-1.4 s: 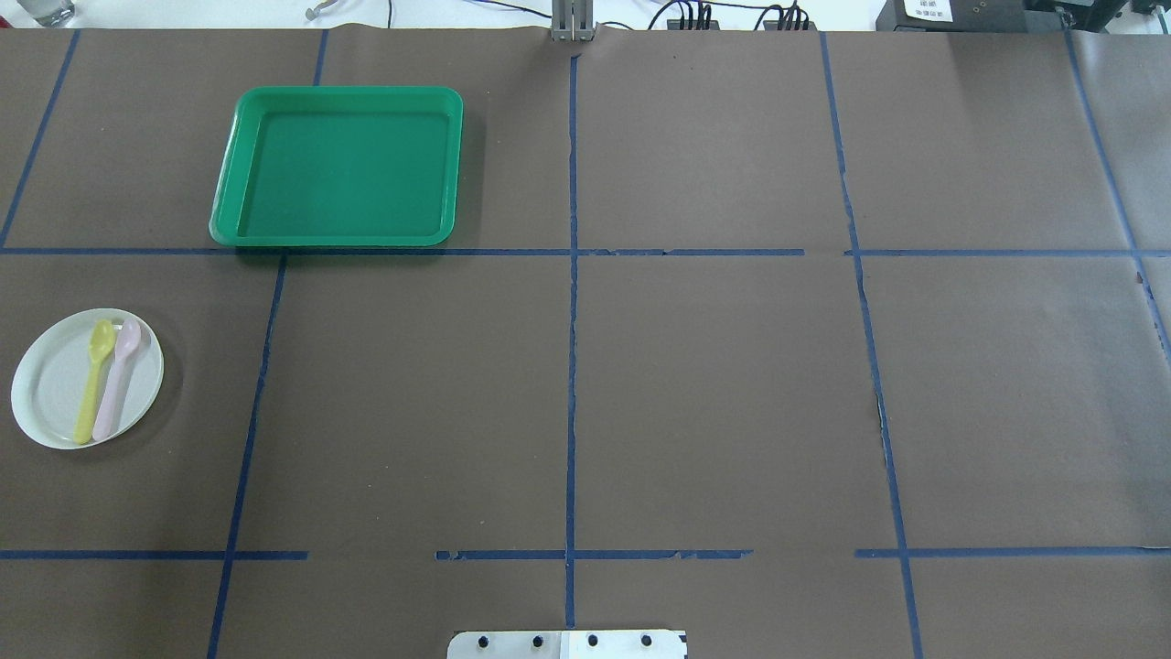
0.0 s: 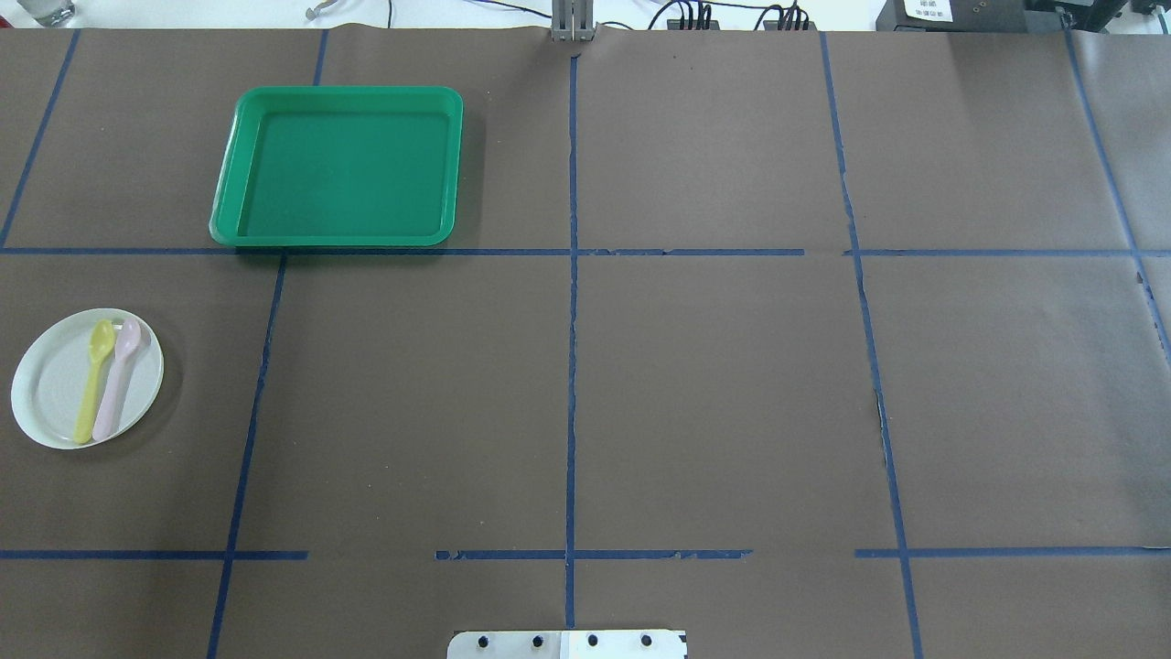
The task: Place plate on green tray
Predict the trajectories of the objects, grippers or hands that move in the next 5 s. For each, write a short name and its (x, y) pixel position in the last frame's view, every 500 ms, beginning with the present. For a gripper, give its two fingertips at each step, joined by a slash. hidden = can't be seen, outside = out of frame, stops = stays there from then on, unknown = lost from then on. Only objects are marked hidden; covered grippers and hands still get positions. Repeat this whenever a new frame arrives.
white round plate: (88, 379) (88, 379) (88, 379) (88, 379) (92, 376) (131, 346) (208, 269) (301, 160) (324, 137) (339, 157) (339, 157)
yellow plastic spoon: (93, 377) (93, 377) (93, 377) (93, 377) (97, 374) (135, 345) (210, 269) (303, 160) (326, 139) (328, 165) (328, 165)
pink plastic spoon: (117, 377) (117, 377) (117, 377) (117, 377) (121, 374) (160, 341) (237, 261) (325, 149) (344, 128) (357, 148) (357, 148)
black robot gripper: outside outside (17, 366)/(0, 390) (44, 371)/(27, 389) (46, 373)/(37, 383) (64, 350)/(56, 356) (142, 281)/(135, 287) (242, 182)/(235, 188) (269, 164)/(261, 170) (284, 164)/(257, 188) (227, 187)/(198, 212)

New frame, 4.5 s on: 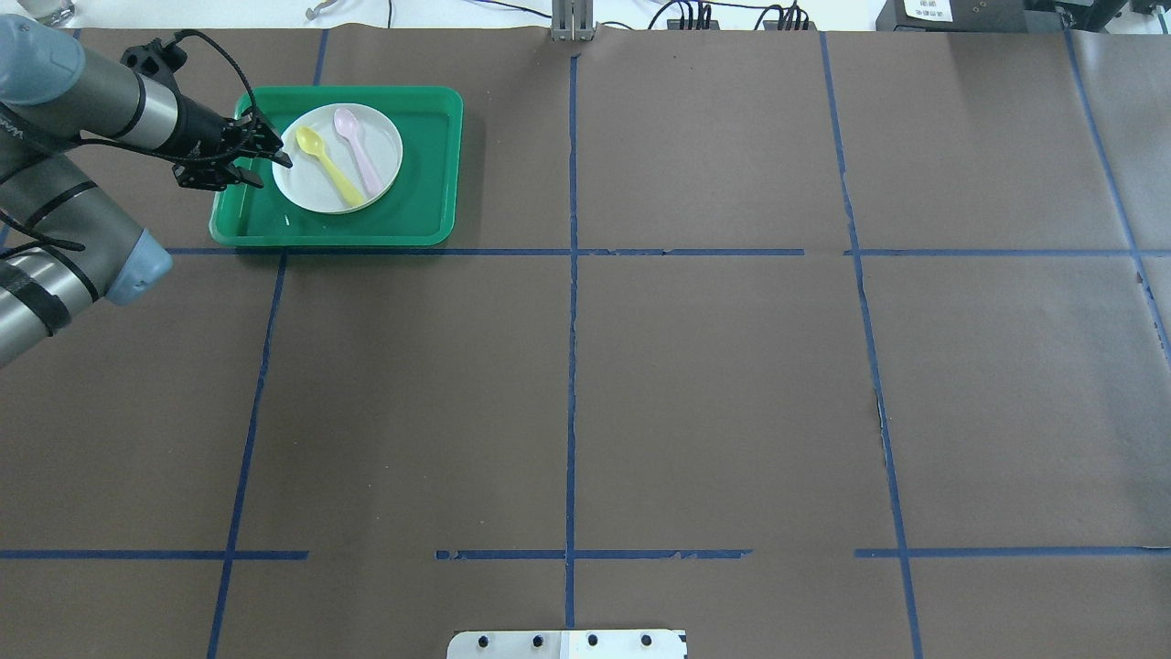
black robot gripper: (291, 161)/(263, 185) (227, 187)/(198, 212) outside outside outside outside outside outside outside outside outside

